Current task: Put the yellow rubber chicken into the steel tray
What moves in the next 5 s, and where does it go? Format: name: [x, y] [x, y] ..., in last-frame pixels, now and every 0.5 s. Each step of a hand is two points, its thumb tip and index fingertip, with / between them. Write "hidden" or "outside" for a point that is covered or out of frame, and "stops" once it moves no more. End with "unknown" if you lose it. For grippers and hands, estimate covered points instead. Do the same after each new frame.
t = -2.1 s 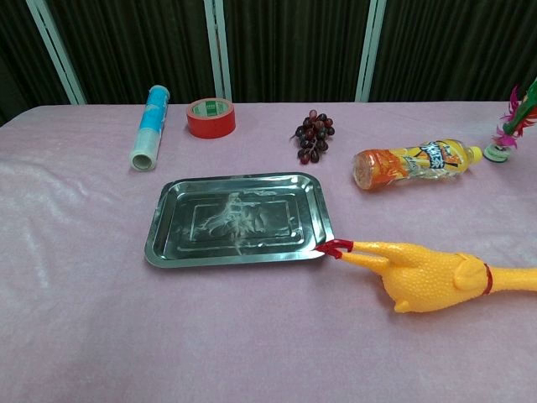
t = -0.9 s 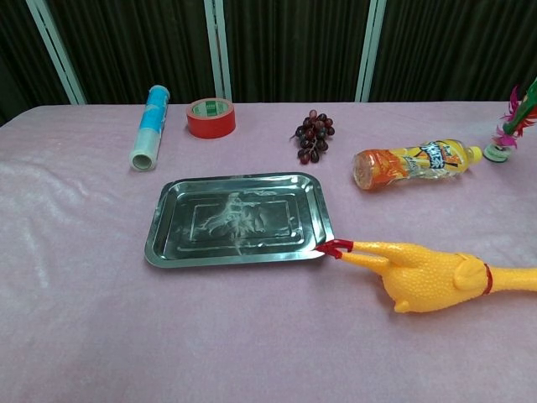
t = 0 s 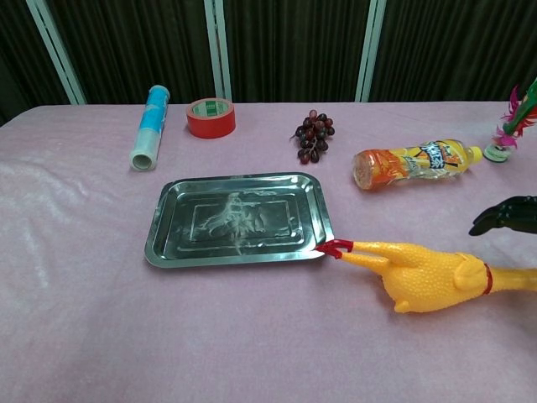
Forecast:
yellow rubber chicken: [460, 277] [461, 275] [459, 275] [446, 264] [444, 242] [427, 216] [382, 189] [366, 166] [363, 159] [361, 157] [360, 152]
left robot hand: outside outside outside outside outside [78, 189]/[122, 81] [208, 188]/[249, 91] [269, 184]/[285, 109] [283, 182]/[294, 111] [279, 183]/[297, 120] [282, 180]/[298, 116]
right robot hand: [535, 306]/[471, 233] [521, 317]/[466, 252] [509, 290]/[478, 260] [501, 277]/[473, 250] [505, 253]/[477, 225] [490, 229]/[460, 198] [445, 201]/[416, 171] [429, 180]/[401, 149] [427, 172]/[400, 141] [426, 165]/[399, 137] [429, 159]/[402, 131]

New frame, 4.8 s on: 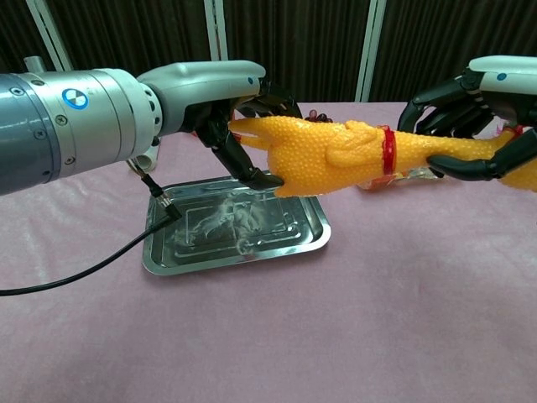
yellow rubber chicken: [361, 154] [359, 149] [361, 148] [356, 146] [356, 141] [355, 138] [357, 137] [361, 137] stops
left robot hand: [282, 181]/[300, 119] [281, 177]/[294, 112] [270, 196]/[291, 107] [277, 206]/[302, 115] [271, 200]/[289, 101] [278, 181]/[289, 93] [288, 168]/[294, 89] [283, 177]/[291, 76] [284, 184]/[305, 88] [288, 166]/[291, 86] [289, 165]/[294, 86]
right robot hand: [429, 160]/[402, 133] [430, 157]/[403, 129] [428, 154]/[402, 127] [421, 146]/[397, 120] [418, 145]/[395, 119] [417, 146]/[394, 119] [418, 148]/[395, 120] [424, 147]/[402, 119] stops

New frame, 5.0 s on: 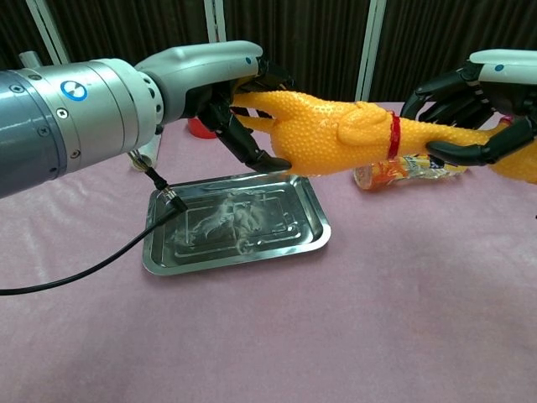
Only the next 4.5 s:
yellow rubber chicken: [362, 136] [368, 135] [380, 133] [366, 136] [306, 162] [257, 179] [235, 193] [234, 208] [235, 215] [235, 215]
left robot hand: [289, 165]/[294, 86] [282, 181]/[286, 63] [268, 165]/[287, 55] [161, 119]/[162, 3] [52, 114]/[34, 2] [32, 127]/[36, 8] [25, 138]/[38, 21] [21, 138]/[34, 26] outside outside
right robot hand: [427, 146]/[404, 119] [431, 145]/[409, 118] [442, 145]/[419, 118] [423, 147]/[403, 122] [356, 166]/[338, 144] [303, 179]/[289, 161] [277, 190]/[265, 173] [283, 205]/[258, 166] [327, 166]/[304, 141] [365, 120]/[353, 123]

